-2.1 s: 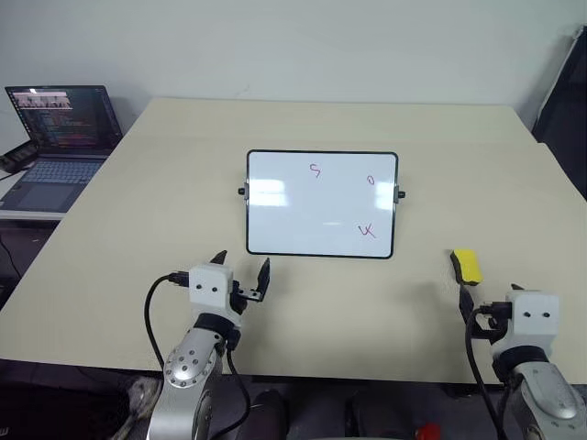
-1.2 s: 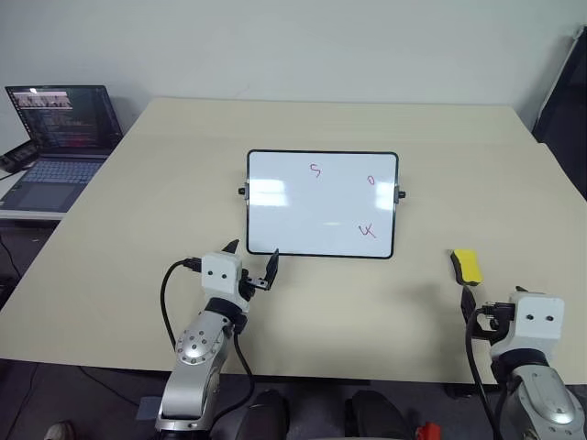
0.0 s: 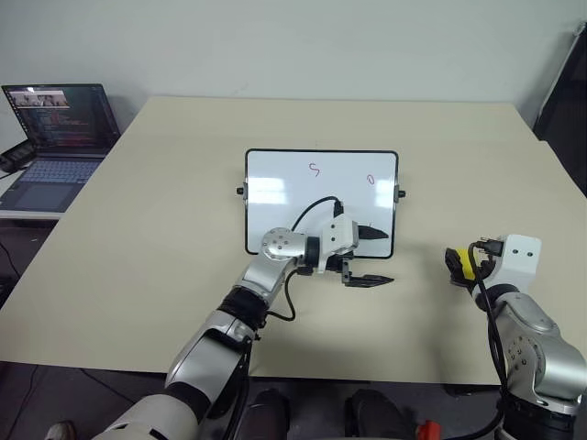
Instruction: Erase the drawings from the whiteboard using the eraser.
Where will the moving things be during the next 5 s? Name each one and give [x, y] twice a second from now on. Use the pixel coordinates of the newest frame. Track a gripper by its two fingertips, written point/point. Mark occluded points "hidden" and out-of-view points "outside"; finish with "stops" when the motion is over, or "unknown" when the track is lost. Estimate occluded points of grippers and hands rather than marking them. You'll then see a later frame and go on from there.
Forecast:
yellow and black eraser: [466, 267] [466, 267] [467, 266] [471, 265] [464, 255] [438, 223] [396, 179] [371, 183] [370, 170] [370, 173] [370, 176]
left gripper: [389, 236]/[394, 280] [395, 238]/[399, 283] [394, 240]/[398, 285] [394, 239]/[398, 284] [362, 226]/[375, 266] [330, 206]/[353, 239] [328, 192]/[354, 223] [324, 197]/[349, 226] [323, 200]/[349, 228] stops
right gripper: [448, 248]/[496, 249] [445, 253]/[491, 252] [446, 256]/[486, 254] [458, 256]/[484, 256] [452, 248]/[476, 247] [427, 220]/[450, 216] [384, 181]/[407, 173] [358, 184]/[382, 176] [359, 171]/[381, 162] [358, 174]/[380, 165] [358, 177]/[380, 168]

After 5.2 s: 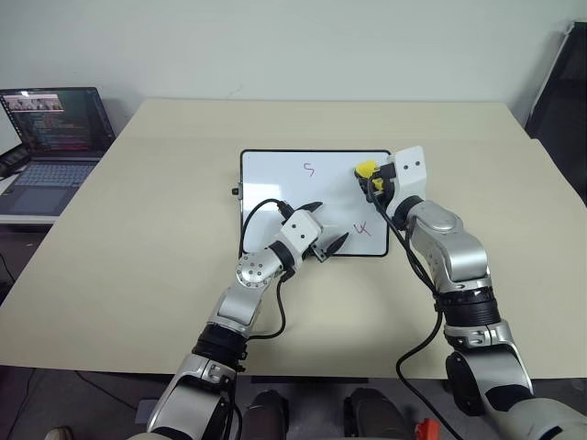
yellow and black eraser: [370, 177] [375, 201] [383, 217] [377, 219] [366, 231] [382, 237] [387, 245] [383, 249] [381, 240] [374, 228] [346, 191]
black-framed whiteboard: [315, 203] [318, 203] [320, 203] [320, 203] [320, 203] [326, 204] [327, 204] [324, 204] stops
left gripper: [323, 203]/[349, 232] [322, 203]/[348, 233] [315, 214]/[342, 245] [311, 229]/[339, 260] [314, 231]/[341, 262] [312, 232]/[340, 262] [313, 233]/[340, 264] [312, 233]/[339, 264] [308, 232]/[337, 262] [295, 226]/[325, 253] [279, 214]/[311, 238]
right gripper: [358, 178]/[380, 170] [364, 202]/[386, 193] [371, 218]/[393, 209] [365, 221]/[385, 209] [355, 236]/[372, 221] [371, 243]/[388, 228] [377, 250]/[393, 234] [373, 255]/[389, 239] [370, 244]/[387, 229] [362, 231]/[380, 216] [335, 195]/[353, 179]

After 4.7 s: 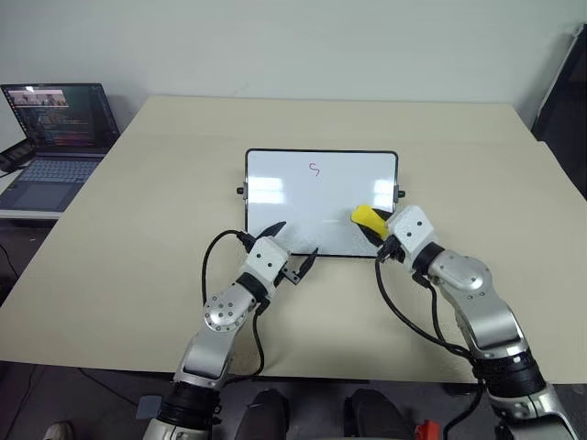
yellow and black eraser: [370, 222] [330, 170] [315, 165] [336, 189] [320, 167] [309, 176] [331, 156] [300, 176] [308, 159] [322, 170] [336, 182]
left gripper: [286, 222]/[317, 247] [274, 208]/[307, 232] [276, 209]/[309, 232] [281, 210]/[314, 233] [283, 209]/[316, 233] [282, 211]/[315, 235] [283, 210]/[316, 234] [285, 210]/[318, 234] [284, 213]/[317, 236] [288, 210]/[321, 235] [292, 207]/[324, 233]
right gripper: [357, 225]/[375, 209] [320, 175]/[338, 159] [306, 170]/[324, 155] [327, 193]/[345, 179] [310, 172]/[328, 158] [302, 183]/[317, 167] [321, 162]/[339, 148] [292, 182]/[309, 167] [299, 165]/[317, 150] [313, 176]/[331, 162] [327, 187]/[346, 174]

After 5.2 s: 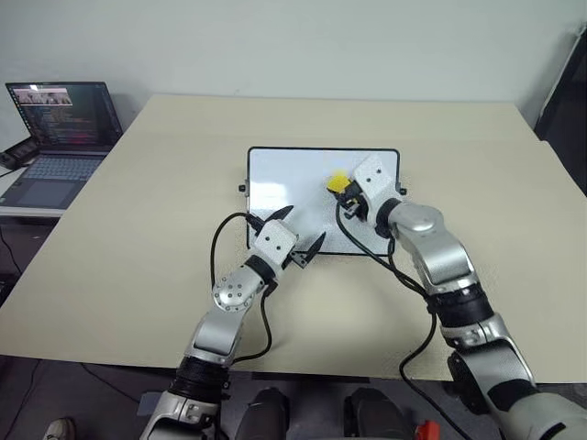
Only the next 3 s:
yellow and black eraser: [342, 187] [423, 210] [470, 253] [461, 256] [457, 259] [454, 263] [452, 265]
left gripper: [293, 205]/[326, 232] [340, 205]/[361, 241] [380, 225]/[389, 269] [385, 237]/[392, 281] [365, 223]/[378, 263] [345, 208]/[365, 245] [319, 203]/[347, 232]
right gripper: [332, 192]/[351, 179] [411, 214]/[434, 204] [457, 255]/[482, 248] [448, 253]/[477, 248] [452, 246]/[490, 241] [456, 238]/[504, 234] [464, 236]/[519, 236]

